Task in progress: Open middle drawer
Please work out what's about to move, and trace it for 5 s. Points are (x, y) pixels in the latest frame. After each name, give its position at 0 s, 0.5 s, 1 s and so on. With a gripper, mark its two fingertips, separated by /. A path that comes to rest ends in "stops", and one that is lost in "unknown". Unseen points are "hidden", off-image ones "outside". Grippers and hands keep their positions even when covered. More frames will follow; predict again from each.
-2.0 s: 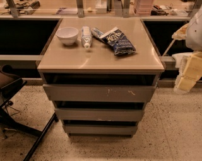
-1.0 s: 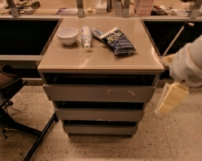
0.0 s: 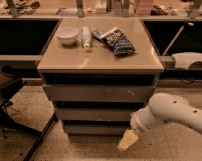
robot gripper: (132, 114)/(120, 149) (132, 111)/(118, 145) (128, 107)/(113, 139) (123, 102)/(107, 134) (121, 103)/(105, 135) (119, 109)/(103, 140) (115, 123)/(102, 155) (114, 122)/(101, 153) (116, 112)/(102, 141) (122, 104)/(106, 130) (122, 104)/(105, 129)

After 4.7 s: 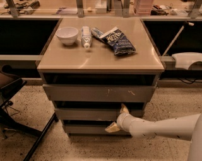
robot gripper: (122, 104)/(106, 130) (121, 105)/(104, 129) (122, 102)/(104, 121) (124, 99)/(105, 114) (124, 100)/(105, 115) (123, 100)/(104, 116) (122, 101)/(103, 118) (122, 101)/(104, 118) (121, 100)/(104, 119) (121, 100)/(105, 119) (122, 101)/(105, 121)

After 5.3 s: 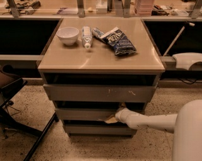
grey drawer: (99, 113) (99, 113) (99, 114) (99, 114) (99, 115) (99, 117) (99, 118) (99, 119) (99, 120) (99, 121) (99, 122)
robot gripper: (123, 101)/(105, 121) (120, 103)/(107, 118) (115, 104)/(107, 118) (113, 107)/(107, 119) (112, 110)/(106, 121) (112, 113)/(106, 124) (112, 115)/(105, 126) (112, 117)/(105, 128) (112, 119)/(105, 131) (113, 121)/(105, 133) (113, 123)/(105, 135)

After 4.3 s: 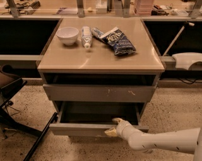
grey drawer: (99, 120) (99, 122) (99, 123) (99, 124) (99, 124) (99, 124) (99, 125) stops
robot gripper: (113, 120)/(105, 132) (113, 123)/(105, 134) (113, 125)/(105, 137) (113, 127)/(105, 138) (112, 128)/(105, 139) (112, 130)/(105, 140) (114, 132)/(107, 141) (116, 134)/(110, 143) (120, 147)/(119, 150) (120, 144)/(118, 148) (119, 144)/(117, 147)

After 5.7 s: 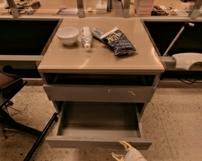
grey drawer: (99, 126) (99, 124) (99, 124) (99, 124) (99, 124) (99, 122) (99, 122) (99, 122) (99, 122) (99, 124) (99, 125)
robot gripper: (120, 142)/(112, 154) (131, 133)/(110, 160) (130, 131)/(109, 160) (125, 121)/(108, 151) (123, 115)/(110, 145) (124, 116)/(111, 144) (125, 117)/(111, 145) (122, 120)/(112, 142) (120, 122)/(113, 138) (119, 127)/(113, 143) (120, 128)/(113, 145)

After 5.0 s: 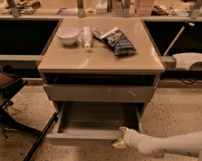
robot gripper: (120, 128)/(113, 145) (120, 129)/(113, 146) (120, 130)/(113, 147) (120, 130)/(113, 147) (121, 131)/(113, 148) (121, 133)/(113, 149) (120, 136)/(114, 149) (126, 148)/(124, 154) outside outside outside

